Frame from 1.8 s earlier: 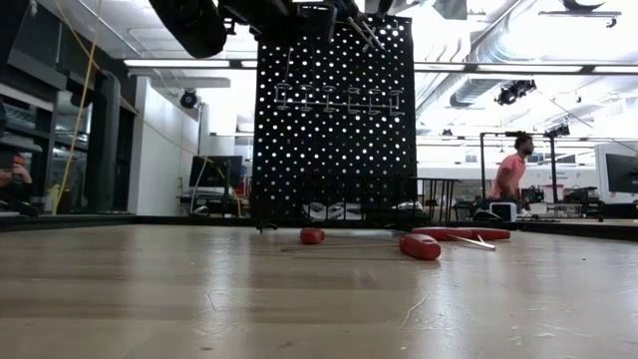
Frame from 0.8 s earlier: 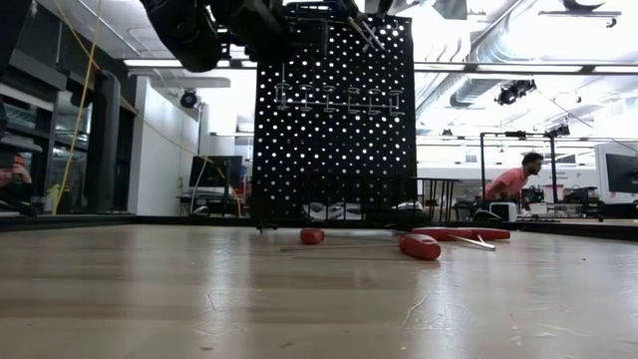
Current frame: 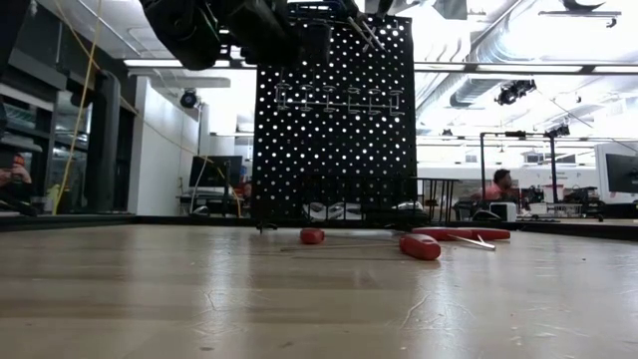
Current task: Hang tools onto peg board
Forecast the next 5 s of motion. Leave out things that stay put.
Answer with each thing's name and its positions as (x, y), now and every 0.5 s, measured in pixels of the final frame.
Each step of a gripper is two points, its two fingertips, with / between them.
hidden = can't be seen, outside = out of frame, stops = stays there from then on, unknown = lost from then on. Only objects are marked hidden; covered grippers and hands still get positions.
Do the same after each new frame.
small red T-handle hex key: (282, 68) (284, 92) (282, 102) stops
robot's left gripper: (282, 58)/(291, 59) (281, 53)/(301, 51) (264, 30)/(285, 30) outside outside (131, 57)/outside outside outside outside (233, 58)/(233, 58) outside

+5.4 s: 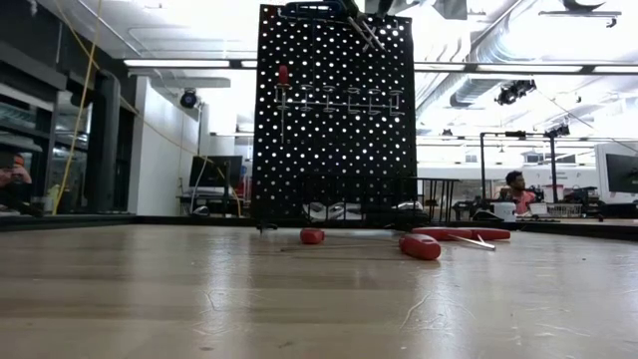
robot's left gripper: outside outside outside outside outside outside outside outside outside outside (324, 4)/(324, 4)

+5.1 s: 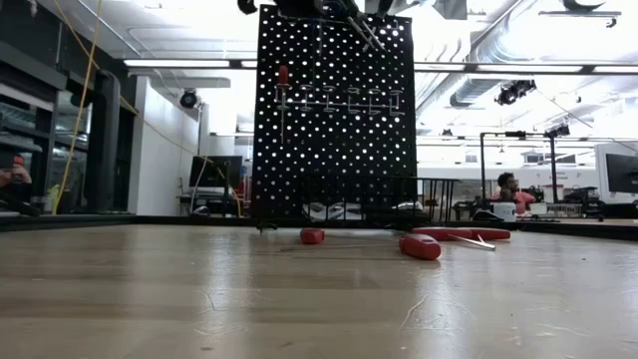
red T-handle hex key: (320, 18) (311, 39) (302, 28) (301, 35) (303, 46) (305, 59) (305, 65) (309, 70) (304, 69) (306, 71) (309, 76)
robot's left gripper: (322, 9)/(322, 9) (310, 35)/(310, 35) (301, 25)/(301, 25) (300, 37)/(300, 37) (302, 44)/(302, 44) (302, 57)/(302, 57) (304, 59)/(307, 58) (302, 60)/(317, 58) (302, 61)/(318, 62) (305, 63)/(320, 62) (304, 73)/(320, 72)

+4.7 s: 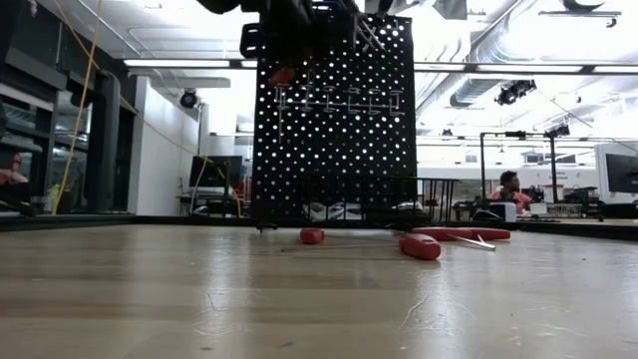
red T-handle hex key: (308, 73) (309, 79) (307, 83) (305, 89) (305, 94) (305, 96) (303, 96) (304, 97) (305, 99) stops
robot's left gripper: (303, 61)/(319, 59) (305, 73)/(321, 73) (305, 75)/(321, 74) (301, 78)/(317, 78) (304, 80)/(319, 81) (303, 81)/(318, 82) (305, 82)/(320, 83) (307, 79)/(321, 82) (311, 74)/(324, 80) (313, 55)/(326, 62) (302, 25)/(318, 25)
robot's right gripper: outside outside outside outside (340, 35)/(340, 35) (326, 57)/(326, 57) (331, 60)/(331, 60) (329, 72)/(329, 72) (332, 76)/(332, 76) (331, 75)/(331, 75) (337, 69)/(337, 69)

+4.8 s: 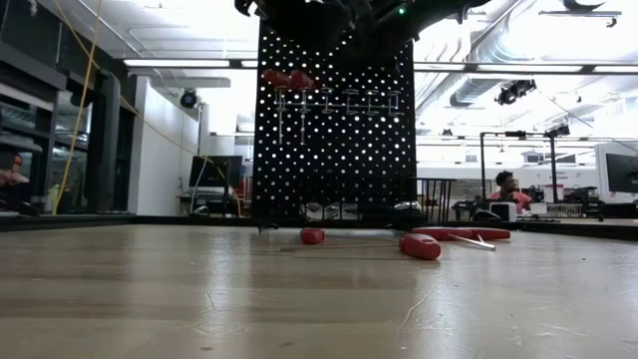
red T-handle hex key: (337, 237) (337, 237) (337, 237) (335, 237) (332, 237) (328, 237) (320, 232) (308, 174) (309, 10) hidden hidden
robot's left gripper: (307, 41)/(320, 48) (318, 2)/outside outside (312, 5)/outside (345, 100)/(350, 91) (333, 198)/(336, 201) (312, 253)/(310, 256) (323, 174)/(323, 174) outside outside outside
robot's right gripper: (332, 74)/(332, 74) (345, 55)/(345, 55) (359, 33)/(359, 33) (438, 27)/(438, 27) (561, 60)/(561, 60) (548, 54)/(548, 57) (549, 50)/(552, 55) (513, 26)/(516, 33) outside/(443, 3) outside outside

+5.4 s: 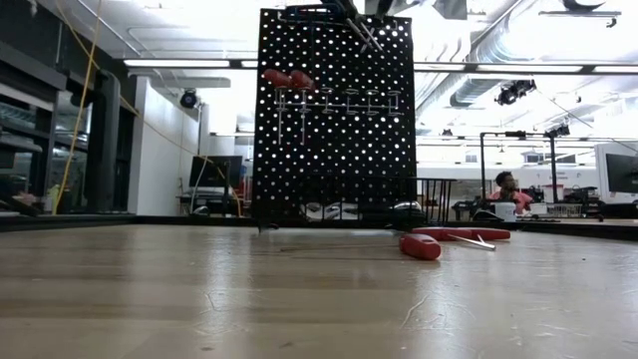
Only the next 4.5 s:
red T-handle hex key: hidden hidden hidden hidden hidden hidden (396, 209) (395, 242) stops
long red T-handle hex key: (387, 246) (387, 246) (387, 246) (387, 246) (387, 246) (387, 245) (392, 243) (403, 250) (403, 250) (410, 250)
robot's left gripper: outside outside outside outside outside outside (234, 20)/(239, 8) (224, 100)/(230, 87) (201, 118)/(208, 98) (195, 113)/(207, 92)
robot's right gripper: outside outside outside outside outside outside outside (428, 41)/(421, 62) (421, 204)/(385, 194) (413, 278)/(388, 269)

